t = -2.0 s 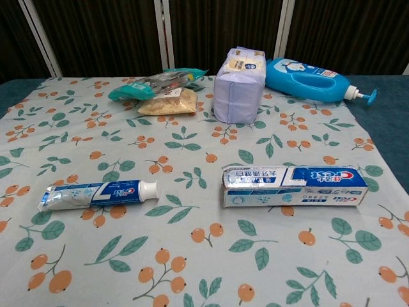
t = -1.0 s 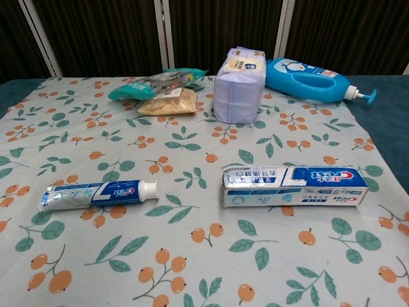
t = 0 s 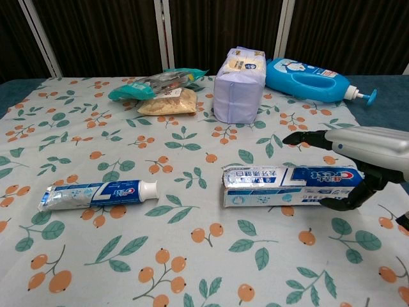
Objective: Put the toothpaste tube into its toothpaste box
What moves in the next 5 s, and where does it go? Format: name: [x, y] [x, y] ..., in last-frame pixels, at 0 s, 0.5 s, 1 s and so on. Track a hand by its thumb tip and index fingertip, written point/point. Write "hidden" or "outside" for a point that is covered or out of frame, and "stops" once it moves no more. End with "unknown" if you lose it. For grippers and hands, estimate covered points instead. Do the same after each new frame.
toothpaste tube: [98, 194] [98, 194] [98, 194] [98, 194] [98, 194] [98, 195] [98, 195] [96, 152] [109, 62] [127, 11] [133, 6]
toothpaste box: [294, 186] [296, 188] [299, 185] [318, 156] [331, 139] [334, 131] [335, 131] [336, 127] [329, 112] [325, 81] [326, 63]
left robot hand: outside outside outside outside [39, 201]/[70, 155] [82, 211]/[100, 177] [83, 209]/[91, 183] [80, 163]/[84, 142] [89, 72]/[90, 49] [102, 20]/[102, 0] [107, 15]/[105, 0]
right robot hand: [320, 201]/[283, 142] [314, 205]/[284, 159] [312, 198]/[291, 162] [333, 170]/[310, 130] [347, 154]/[324, 112] [350, 146]/[329, 105] [352, 145]/[329, 105] [353, 140]/[331, 101] [348, 124]/[330, 85] [350, 94]/[338, 58] [354, 77]/[345, 46]

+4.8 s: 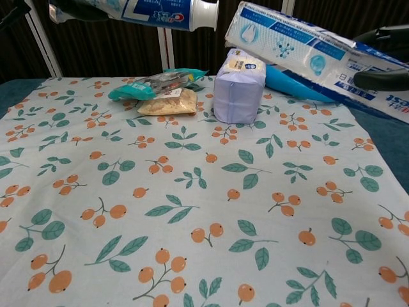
toothpaste tube: [134, 8] [131, 3] [155, 7] [181, 7] hidden hidden hidden hidden hidden hidden hidden
toothpaste box: [327, 65] [325, 59] [321, 56] [319, 52] [332, 33] [361, 39] [386, 27] [399, 16] hidden hidden [361, 74]
left robot hand: [109, 17]/[106, 0] [105, 12]/[104, 0] [131, 16]/[127, 0] [158, 14]/[153, 0] outside outside outside outside outside outside outside
right robot hand: [354, 79]/[345, 47] [354, 74]/[345, 44] [353, 72]/[344, 42] [351, 70]/[343, 40] [356, 46]/[355, 15] outside outside outside outside outside [378, 84]/[374, 56]

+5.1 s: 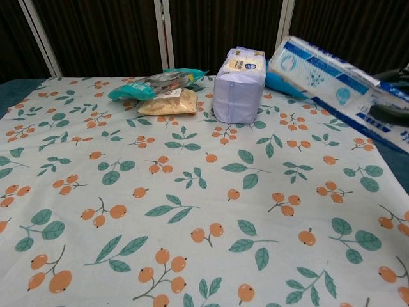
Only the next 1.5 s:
toothpaste box: [353, 99] [347, 163] [343, 203] [342, 205]
right robot hand: [370, 111]/[361, 83] [355, 170]/[351, 140] [348, 212]/[345, 166] [382, 198]/[371, 133]

